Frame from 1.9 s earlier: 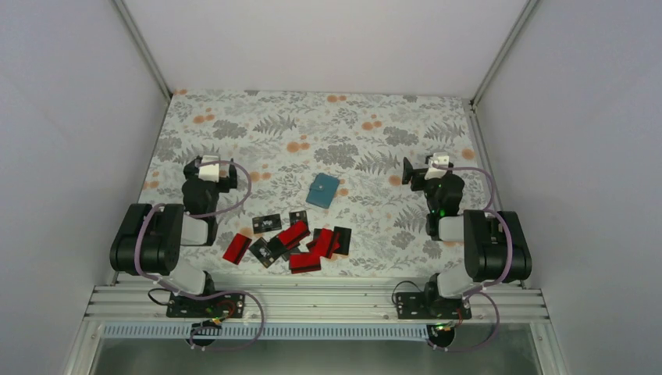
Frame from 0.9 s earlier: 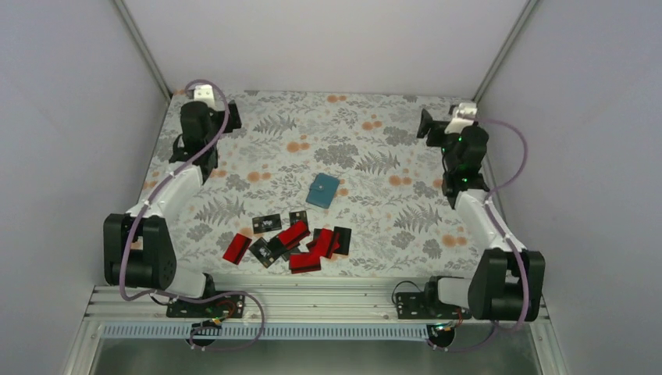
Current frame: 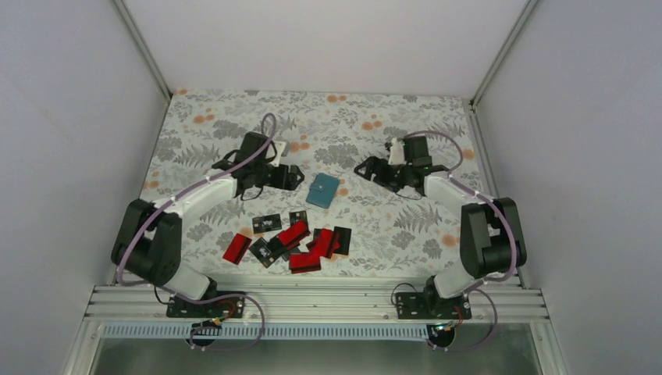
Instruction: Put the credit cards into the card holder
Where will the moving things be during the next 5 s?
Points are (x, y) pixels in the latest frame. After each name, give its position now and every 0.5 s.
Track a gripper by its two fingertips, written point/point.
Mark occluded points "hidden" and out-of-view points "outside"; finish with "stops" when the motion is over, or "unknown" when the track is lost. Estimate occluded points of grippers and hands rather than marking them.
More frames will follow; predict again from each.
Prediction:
teal card holder: (323, 190) (323, 190) (323, 190) (323, 190) (323, 181) (321, 161) (314, 148) (312, 145) (316, 134) (321, 132) (324, 137)
robot's left gripper: (280, 173)/(303, 177) (300, 185)/(316, 187) (307, 192)/(316, 193) (310, 194)/(315, 195) (305, 174)/(316, 178) (290, 156)/(303, 162) (307, 164)/(313, 170) (312, 163)/(314, 164) (318, 152)/(319, 154) (324, 153)/(324, 155) (329, 160)/(329, 162)
robot's right gripper: (355, 170)/(374, 179) (338, 186)/(350, 193) (332, 190)/(339, 196) (332, 193)/(333, 194) (332, 186)/(333, 186) (332, 162)/(333, 162) (325, 152)/(326, 152) (322, 150)/(326, 147) (335, 146)/(334, 138) (332, 146)/(330, 140) (328, 145)/(325, 138)

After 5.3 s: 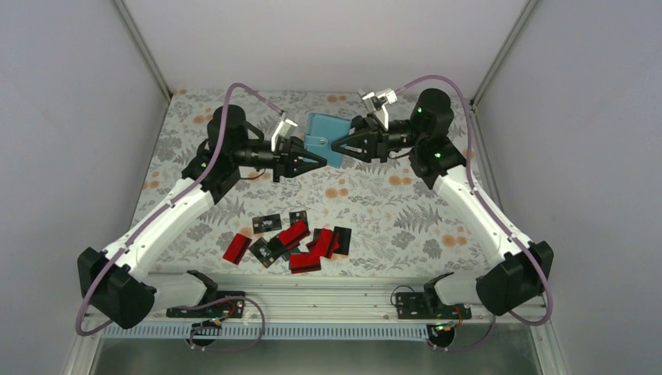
teal card holder: (326, 140) (326, 141) (319, 144) (329, 168) (328, 176) (329, 180) (330, 182) stops
robot's left gripper: (325, 159)/(325, 161) (325, 160)/(325, 162) (314, 158)/(325, 172) (295, 163)/(316, 174) (305, 171)/(326, 181) (305, 170)/(326, 180) (303, 173)/(325, 181) (261, 161)/(289, 162) (301, 175)/(321, 181) (315, 180)/(328, 184) (313, 178)/(319, 180)
robot's right gripper: (332, 147)/(328, 138) (332, 143)/(331, 141) (325, 143)/(326, 142) (332, 169)/(334, 169) (331, 177)/(333, 177) (330, 178)/(331, 178) (331, 182)/(333, 182) stops

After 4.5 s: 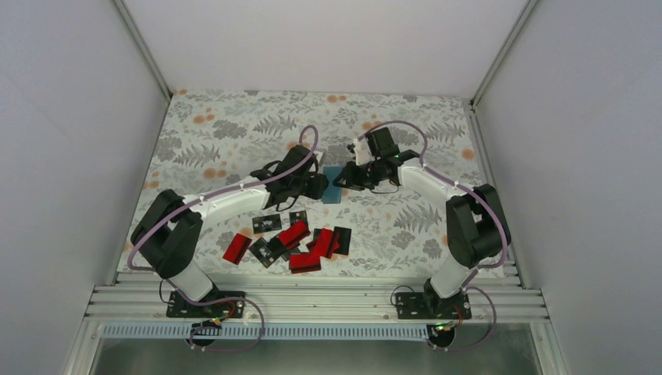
robot's left gripper: (314, 179)/(327, 183) (313, 178)/(319, 180) (315, 181)/(321, 183) (318, 184)/(319, 184) (315, 187)/(316, 187) (315, 184)/(316, 184) (315, 182)/(316, 182) (314, 183)/(315, 183) (310, 183)/(311, 183) (295, 177)/(296, 177) (282, 171)/(295, 173)
robot's right gripper: (334, 183)/(336, 184) (334, 183)/(336, 184) (334, 183)/(336, 184) (334, 185)/(336, 186) (330, 194)/(347, 197) (323, 194)/(346, 195) (321, 192)/(342, 192) (327, 193)/(343, 193) (334, 191)/(348, 190) (344, 192)/(348, 192) (343, 192)/(344, 192)

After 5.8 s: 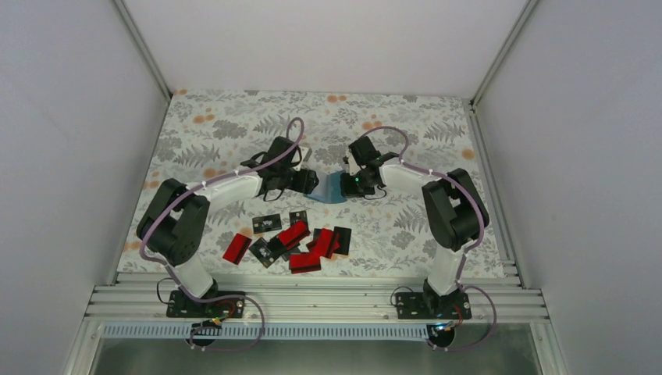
robot's left gripper: (299, 177)/(318, 182) (301, 188)/(316, 189) (311, 187)/(314, 187) stops
robot's right gripper: (343, 193)/(344, 193) (343, 194)/(344, 194) (342, 194)/(344, 194) (339, 195)/(353, 194) (322, 171)/(337, 170) (315, 184)/(330, 183) (320, 189)/(336, 187) (332, 190)/(348, 188) (338, 186)/(354, 184) (311, 168)/(320, 167) (326, 187)/(332, 188)

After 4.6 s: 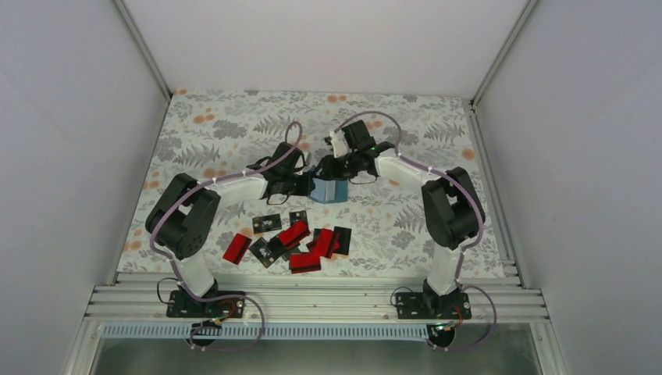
robot's left gripper: (312, 186)/(313, 186) (312, 186)/(314, 186) (302, 186)/(312, 188) (296, 183)/(313, 187) (304, 191)/(323, 199) (312, 232)/(335, 247) (309, 247)/(335, 262) (313, 247)/(336, 259) (317, 246)/(334, 254) (313, 245)/(330, 253) (311, 239)/(328, 246)
robot's right gripper: (313, 174)/(320, 175) (331, 190)/(337, 191) (334, 189)/(340, 190) (331, 179)/(338, 180) (335, 178)/(342, 179) (346, 191)/(355, 192) (350, 195)/(360, 197) (351, 198)/(362, 199) (352, 198)/(362, 198) (352, 199)/(363, 200) (351, 209)/(361, 210)

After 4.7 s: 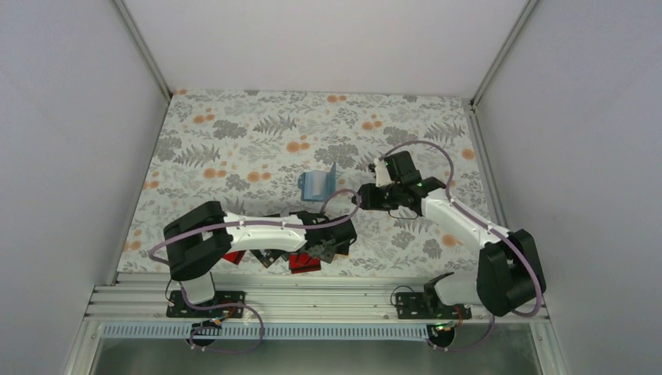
red credit card: hidden hidden hidden hidden (337, 199) (338, 193) (340, 183) (343, 172) (340, 168) (327, 176) (321, 180)
robot's left gripper: (312, 243)/(329, 250) (313, 233)/(331, 238) (318, 217)/(336, 222) (324, 208)/(342, 212) (325, 207)/(342, 211) (317, 198)/(340, 203) (287, 178)/(313, 182) (284, 179)/(307, 182) (288, 180)/(308, 183) (294, 183)/(307, 185) (302, 180)/(304, 180)
robot's right gripper: (353, 199)/(364, 200) (345, 214)/(354, 217) (340, 205)/(348, 210) (337, 202)/(343, 206) (338, 201)/(339, 201) (339, 187)/(340, 187) (344, 185)/(345, 185) (347, 174)/(348, 174) (344, 169)/(345, 169) (329, 176)/(330, 176) (321, 181)/(322, 181)

